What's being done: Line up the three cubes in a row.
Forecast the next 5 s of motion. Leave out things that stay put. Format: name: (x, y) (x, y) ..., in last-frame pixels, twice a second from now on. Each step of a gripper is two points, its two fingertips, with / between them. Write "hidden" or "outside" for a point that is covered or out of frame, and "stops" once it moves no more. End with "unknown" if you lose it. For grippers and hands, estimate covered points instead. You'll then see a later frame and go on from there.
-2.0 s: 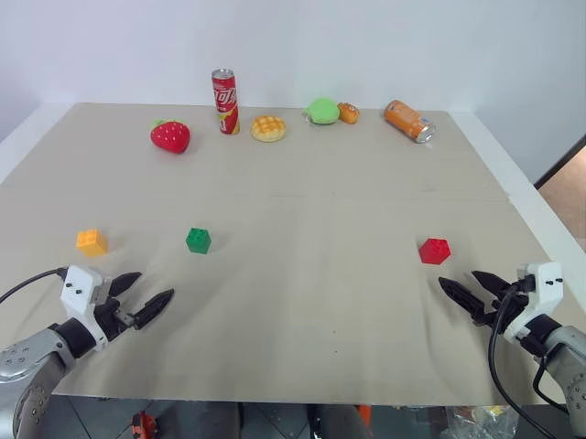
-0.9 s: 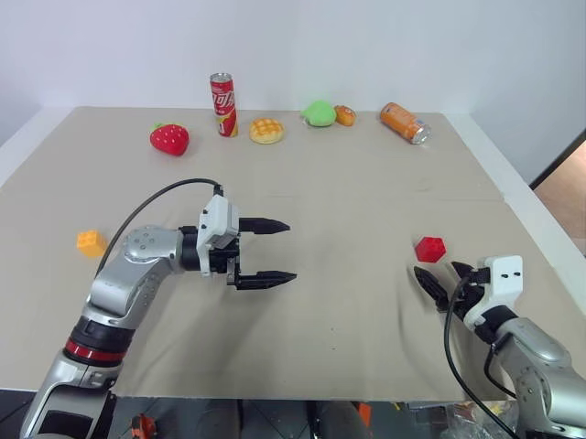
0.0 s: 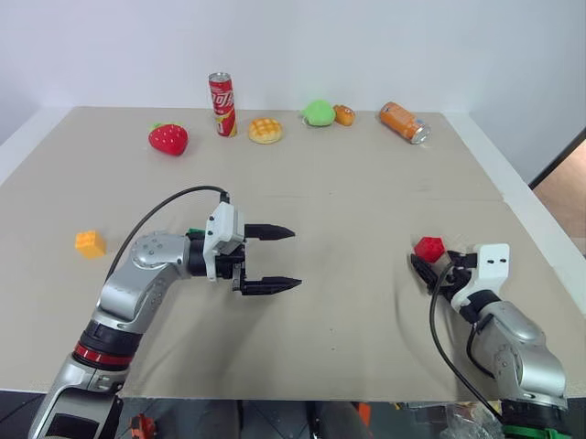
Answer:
red toy block: (432, 250) (420, 244) (336, 241) (324, 259) stops
green toy block: (194, 241) hidden (194, 241) (194, 241) (194, 241) (194, 241) (194, 241) (194, 241) (194, 241) (198, 238) (219, 230)
left gripper: (296, 234)/(302, 281) (271, 224)/(282, 269) (225, 229)/(238, 273) (198, 233)/(215, 279) (197, 232)/(215, 276) (188, 235)/(210, 272) (165, 241)/(194, 263) (154, 248)/(186, 259) (172, 242)/(202, 255) (190, 240)/(207, 244) (211, 232)/(227, 240)
right gripper: (447, 251)/(410, 254) (430, 245)/(407, 248) (342, 238)/(329, 252) (330, 252)/(320, 271) (328, 250)/(319, 272) (328, 236)/(319, 269) (335, 206)/(326, 243) (329, 205)/(320, 243) (330, 214)/(320, 253) (333, 215)/(322, 254) (336, 214)/(324, 253)

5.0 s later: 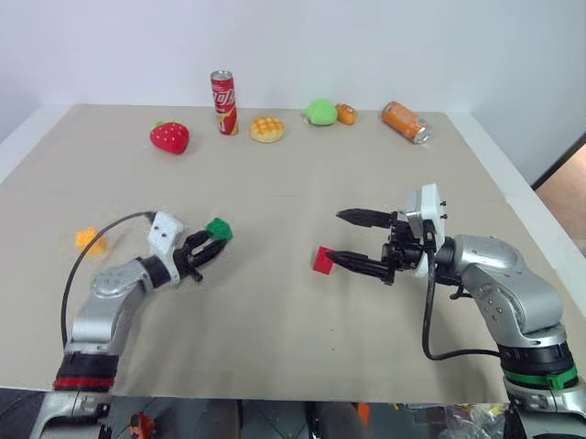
green toy block: (219, 230) (241, 239) (263, 248) (281, 255) (275, 254) (271, 253) stops
left gripper: (211, 232)/(227, 240) (234, 238)/(246, 249) (258, 243)/(266, 258) (277, 248)/(280, 265) (275, 241)/(277, 271) (252, 227)/(252, 265) (179, 196)/(203, 221) (137, 250)/(174, 250) (56, 259)/(104, 255) (64, 246)/(103, 243) (81, 239)/(103, 234)
right gripper: (336, 214)/(324, 253) (346, 216)/(331, 254) (356, 217)/(338, 254) (364, 219)/(343, 254) (364, 217)/(343, 253) (361, 211)/(342, 248) (348, 208)/(330, 244) (305, 221)/(290, 260) (294, 226)/(279, 264) (295, 224)/(281, 263) (302, 221)/(286, 260)

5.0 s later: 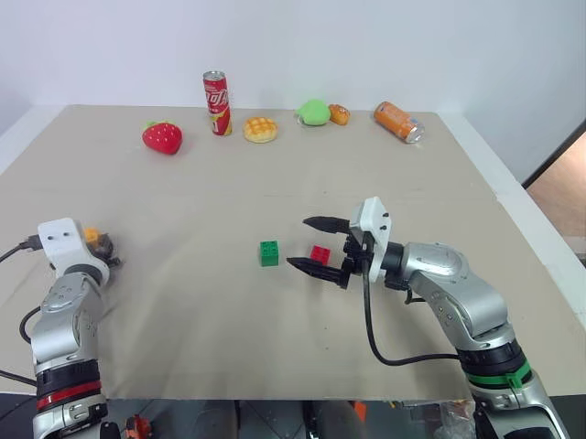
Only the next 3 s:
yellow toy block: (87, 240) (150, 205) (209, 222) (226, 238) (227, 251) stops
left gripper: (81, 239)/(103, 234) (142, 207)/(163, 203) (205, 214)/(221, 230) (224, 227)/(236, 246) (226, 239)/(236, 259) (229, 243)/(239, 263) (229, 237)/(232, 269)
right gripper: (302, 221)/(286, 260) (304, 220)/(287, 258) (329, 221)/(307, 258) (335, 224)/(312, 260) (339, 227)/(316, 262) (341, 225)/(318, 262) (340, 221)/(316, 257)

